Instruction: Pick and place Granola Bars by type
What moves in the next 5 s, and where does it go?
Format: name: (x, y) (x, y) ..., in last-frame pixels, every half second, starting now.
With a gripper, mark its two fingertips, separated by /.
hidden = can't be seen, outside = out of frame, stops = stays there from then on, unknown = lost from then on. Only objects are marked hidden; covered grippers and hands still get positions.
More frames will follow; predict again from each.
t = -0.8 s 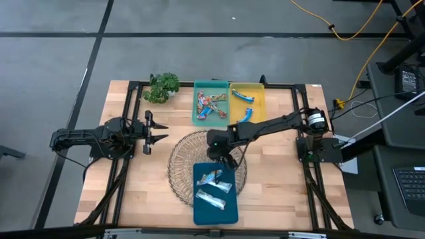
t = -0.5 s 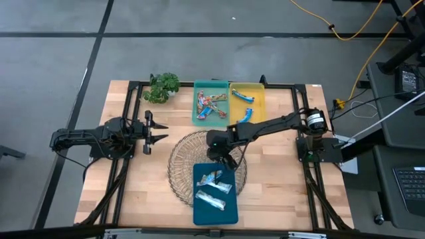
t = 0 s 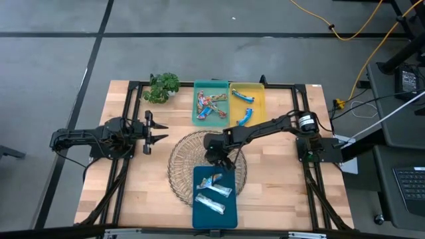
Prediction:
robot's right gripper: (216, 166)/(212, 158) (215, 162)/(212, 157) (215, 159)/(215, 158) (214, 145)/(214, 144) (211, 125)/(211, 124) (220, 96)/(220, 95) (217, 85)/(217, 84) (217, 69)/(217, 69) (226, 56)/(226, 56) (222, 51)/(222, 51) (231, 50)/(231, 49)

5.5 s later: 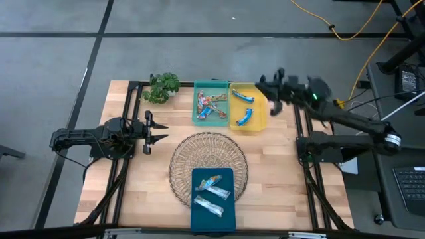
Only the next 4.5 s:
robot's right gripper: (255, 84)/(255, 83) (265, 119)/(265, 119) (277, 141)/(277, 141) (267, 141)/(267, 141) stops

